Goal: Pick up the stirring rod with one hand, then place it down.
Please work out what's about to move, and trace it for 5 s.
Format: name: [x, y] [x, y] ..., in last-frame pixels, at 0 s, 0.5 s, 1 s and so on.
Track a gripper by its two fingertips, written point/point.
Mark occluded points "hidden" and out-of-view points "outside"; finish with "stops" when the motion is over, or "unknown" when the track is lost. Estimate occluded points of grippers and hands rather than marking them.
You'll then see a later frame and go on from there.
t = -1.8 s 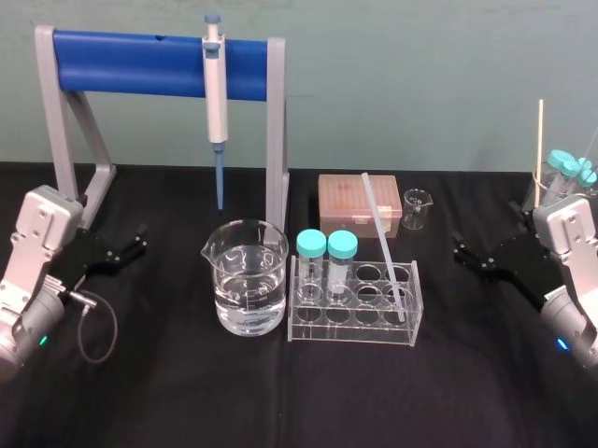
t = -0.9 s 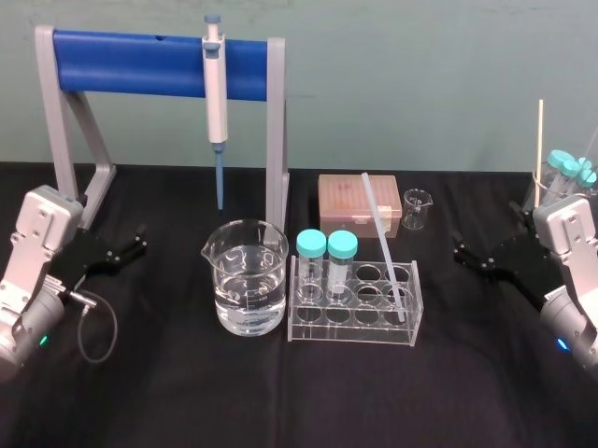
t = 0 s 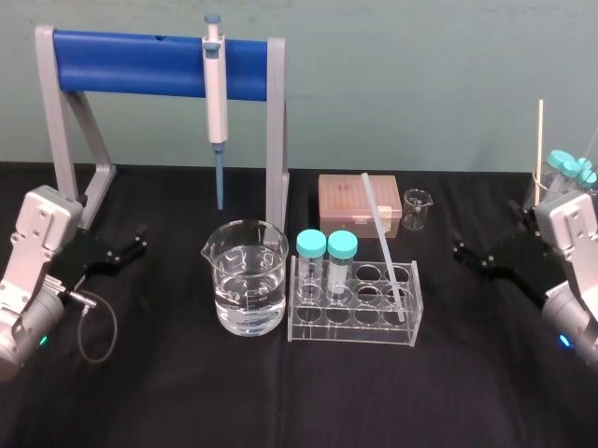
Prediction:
translucent white stirring rod: [384, 248] [384, 248] [384, 248] [384, 248] [384, 248] [384, 248] [385, 248] [387, 238] [391, 224] [401, 194] [419, 144]
robot's right gripper: [452, 230]/[503, 204] [419, 174]/[470, 149] [375, 182]/[421, 160] [355, 202]/[398, 179] [349, 212]/[392, 188] [349, 213]/[392, 190] [357, 207]/[383, 193] [370, 203]/[376, 199] [373, 198]/[377, 196] [386, 155]/[390, 153] [418, 83]/[423, 81]

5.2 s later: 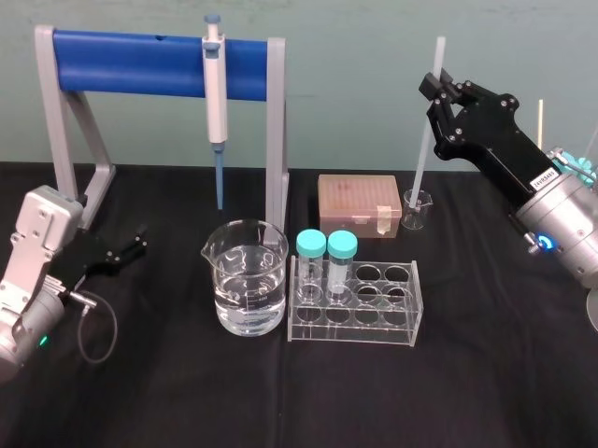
translucent white stirring rod: [426, 123] [427, 125] [425, 129] [422, 133] [420, 135] [420, 136] [420, 141] [416, 162] [412, 183] [405, 195] [397, 201]
robot's right gripper: [423, 76]/[428, 73] [423, 77]/[428, 75] [420, 83]/[425, 80] [417, 86]/[421, 84] [414, 88]/[419, 85] [415, 88]/[420, 85] [415, 89]/[419, 86] [414, 91]/[419, 89] [403, 133]/[408, 130] [394, 154]/[399, 152] [386, 155]/[391, 153]

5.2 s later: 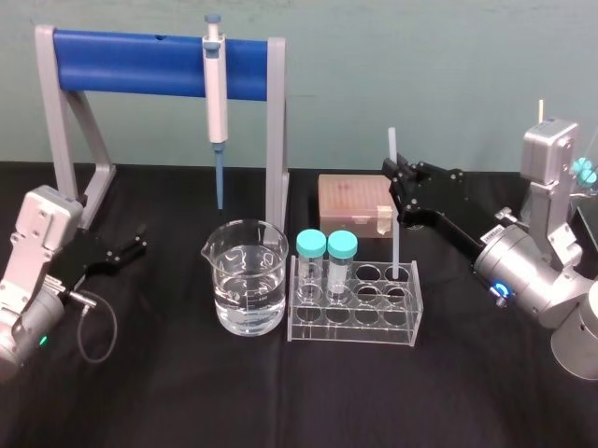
translucent white stirring rod: [394, 203] [390, 218] [390, 228] [391, 232] [391, 238] [390, 244] [385, 248] stops
robot's right gripper: [383, 161]/[387, 158] [376, 179]/[380, 177] [376, 185]/[380, 183] [377, 188]/[381, 186] [377, 196]/[381, 194] [376, 200]/[380, 198] [366, 201]/[385, 192] [356, 206]/[395, 186] [420, 137]/[474, 123] [429, 178]/[482, 169] [430, 176]/[483, 167]

